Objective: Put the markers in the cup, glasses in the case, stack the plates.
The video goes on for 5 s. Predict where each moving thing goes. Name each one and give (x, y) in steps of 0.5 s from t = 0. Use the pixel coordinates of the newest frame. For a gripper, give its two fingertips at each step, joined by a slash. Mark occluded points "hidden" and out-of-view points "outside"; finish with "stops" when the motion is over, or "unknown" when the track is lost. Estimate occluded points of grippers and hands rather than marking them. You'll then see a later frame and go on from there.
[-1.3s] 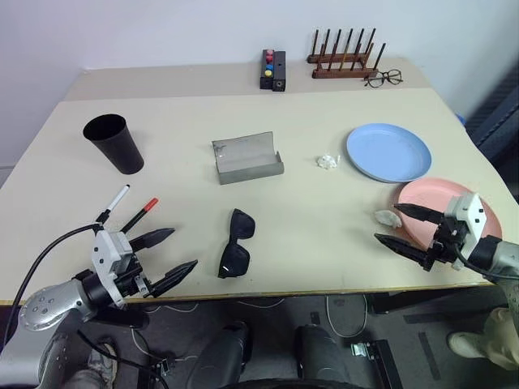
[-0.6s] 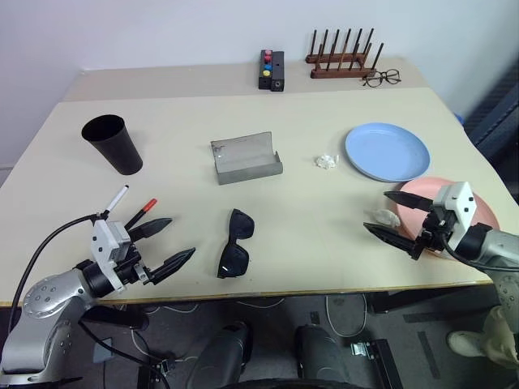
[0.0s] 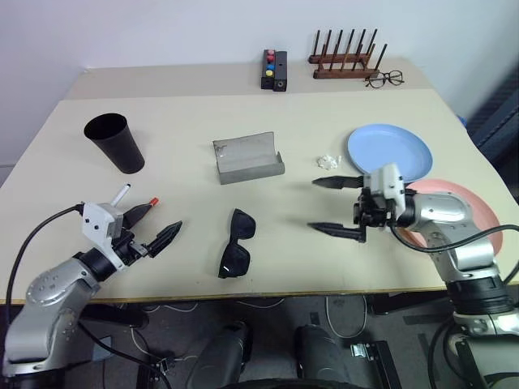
black marker with red cap: (138, 217) (136, 218) (134, 218) (133, 219) (132, 224) (152, 212) (148, 140) (73, 72) (36, 73) (45, 88) (65, 95)
left gripper: (152, 204)/(182, 221) (141, 203)/(172, 219) (130, 202)/(162, 217) (120, 205)/(153, 218) (126, 218)/(148, 227) (155, 203)/(161, 205) (147, 132)/(153, 132) (64, 64)/(73, 61) (19, 56)/(28, 53) (28, 70)/(36, 68) (55, 83)/(62, 81)
right gripper: (311, 182)/(307, 224) (302, 177)/(300, 219) (293, 173)/(293, 213) (287, 170)/(288, 208) (289, 171)/(290, 209) (290, 170)/(289, 208) (287, 165)/(286, 203) (284, 163)/(283, 201) (282, 163)/(281, 201) (283, 155)/(280, 193) (285, 129)/(277, 167)

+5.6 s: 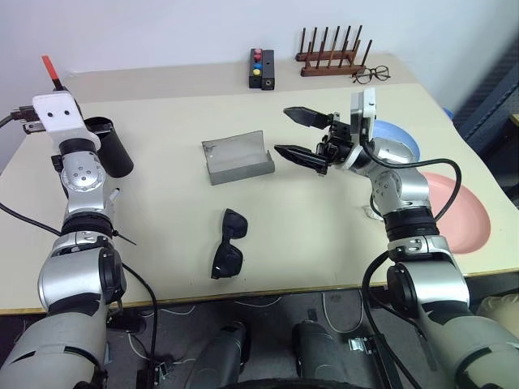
black marker with red cap: (67, 99) (67, 99) (95, 124) (112, 139) (112, 139) (112, 139) (112, 139) (112, 139) (110, 139) (108, 140) hidden
white marker with black cap: (102, 209) (102, 209) (102, 209) (102, 209) (102, 209) (102, 209) (103, 209) (104, 210) (103, 212) (175, 181) (124, 94)
left gripper: (58, 88)/(65, 86) (58, 88)/(65, 86) (52, 87)/(78, 83) (45, 90)/(80, 85) (52, 135)/(85, 135) (59, 181)/(89, 185) (71, 192)/(97, 197) (86, 195)/(106, 200) (100, 201)/(112, 205) (174, 175)/(180, 177) (118, 90)/(125, 88)
right gripper: (283, 110)/(274, 147) (283, 111)/(274, 145) (283, 111)/(274, 145) (282, 116)/(274, 150) (279, 140)/(275, 175) (276, 164)/(276, 200) (271, 170)/(274, 208) (268, 173)/(272, 212) (266, 176)/(270, 215) (267, 164)/(267, 202) (268, 123)/(261, 159)

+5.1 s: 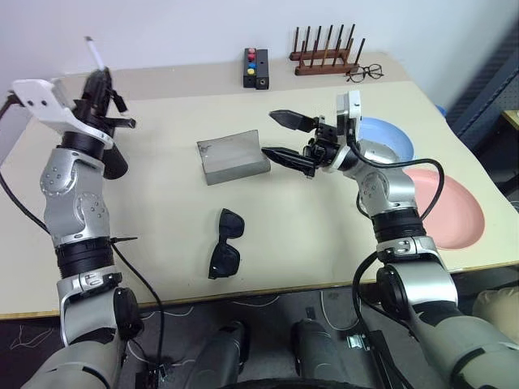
white marker with black cap: (106, 75) (35, 77) (27, 95) hidden hidden hidden hidden hidden hidden hidden hidden
gray glasses case: (233, 157) (233, 157) (233, 157) (233, 157) (233, 157) (233, 157) (233, 157) (233, 157) (233, 157) (235, 156) (231, 177)
left gripper: (99, 70)/(107, 68) (21, 64)/(31, 61) (15, 85)/(23, 81) (27, 94)/(47, 90) (38, 99)/(77, 93) (92, 112)/(129, 115) (206, 144)/(221, 173) (226, 165)/(234, 191) (225, 169)/(227, 182) (223, 171)/(227, 177) (212, 188)/(216, 194)
right gripper: (268, 113)/(260, 149) (266, 109)/(258, 146) (265, 109)/(258, 145) (266, 108)/(258, 144) (268, 107)/(259, 143) (275, 113)/(265, 148) (292, 128)/(279, 163) (308, 130)/(289, 163) (314, 130)/(294, 163) stops

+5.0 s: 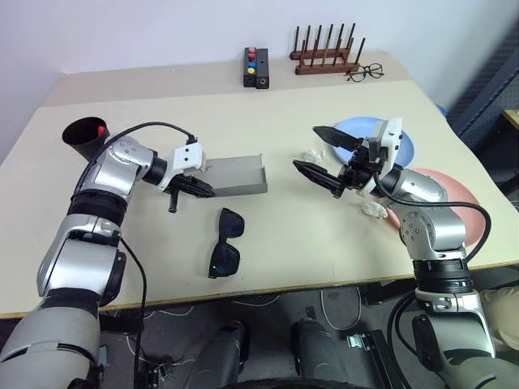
gray glasses case: (231, 177) (224, 183) (219, 182) (218, 182) (225, 181) stops
black sunglasses: (226, 243) (226, 243) (226, 243) (226, 243) (230, 242) (234, 241) (234, 241) (236, 242) (231, 242) (233, 242) (238, 243)
left gripper: (212, 188)/(216, 194) (205, 190)/(209, 203) (200, 174)/(206, 201) (200, 202)/(208, 231) (217, 228)/(229, 255) (226, 237)/(246, 254) (229, 240)/(235, 245) (226, 239)/(232, 244) (228, 234)/(241, 241) (229, 235)/(237, 239) (231, 236)/(240, 237)
right gripper: (312, 128)/(293, 161) (312, 129)/(293, 163) (311, 130)/(292, 164) (311, 134)/(294, 167) (313, 142)/(296, 174) (317, 143)/(298, 175) stops

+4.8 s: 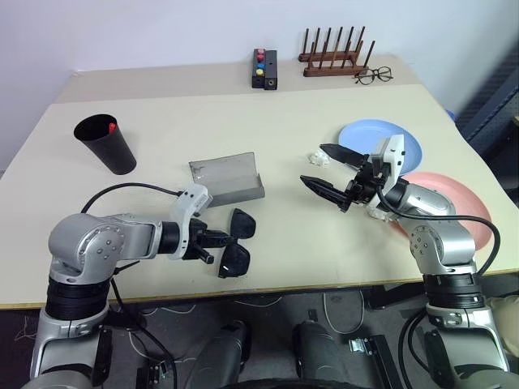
black sunglasses: (238, 243) (238, 244) (238, 244) (238, 244) (246, 245) (247, 246) (247, 246) (247, 246) (247, 246) (247, 246) (252, 245)
left gripper: (231, 237)/(238, 240) (230, 235)/(244, 234) (232, 237)/(248, 238) (233, 239)/(250, 241) (240, 240)/(248, 243) (239, 239)/(247, 241) (241, 240)/(252, 241) (242, 241)/(256, 242) (244, 243)/(257, 245) (247, 242)/(259, 245) (249, 240)/(257, 243)
right gripper: (319, 145)/(300, 176) (319, 145)/(300, 176) (319, 145)/(300, 176) (320, 143)/(300, 174) (320, 145)/(300, 175) (320, 145)/(300, 175) (321, 147)/(301, 177) (324, 157)/(305, 187) (337, 186)/(323, 219) (357, 212)/(351, 250) (354, 207)/(347, 244)

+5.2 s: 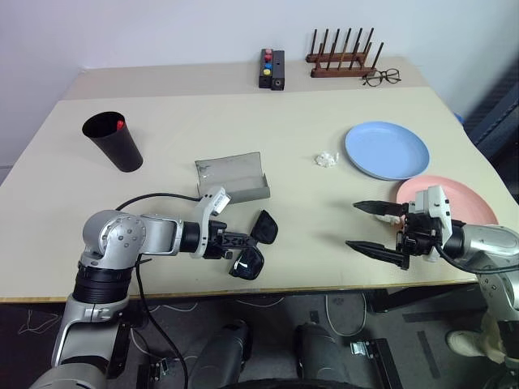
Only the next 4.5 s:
gray glasses case: (232, 180) (232, 180) (232, 180) (231, 180) (229, 181) (227, 181) (227, 181) (227, 181) (228, 187) (230, 204)
black sunglasses: (255, 245) (255, 213) (226, 150) (222, 158) (227, 178) (226, 181) (226, 183) (226, 185) (226, 186) hidden
left gripper: (250, 239)/(255, 242) (249, 213)/(255, 216) (219, 148)/(225, 152) (218, 154)/(223, 159) (224, 173)/(229, 180) (220, 167)/(224, 174) (213, 147)/(218, 153) (206, 127)/(211, 131) (204, 145)/(209, 149) (208, 188)/(213, 193)
right gripper: (353, 204)/(345, 241) (348, 201)/(340, 238) (338, 196)/(331, 234) (328, 195)/(320, 232) (334, 198)/(325, 233) (346, 193)/(334, 227) (347, 187)/(333, 220) (348, 181)/(333, 214) stops

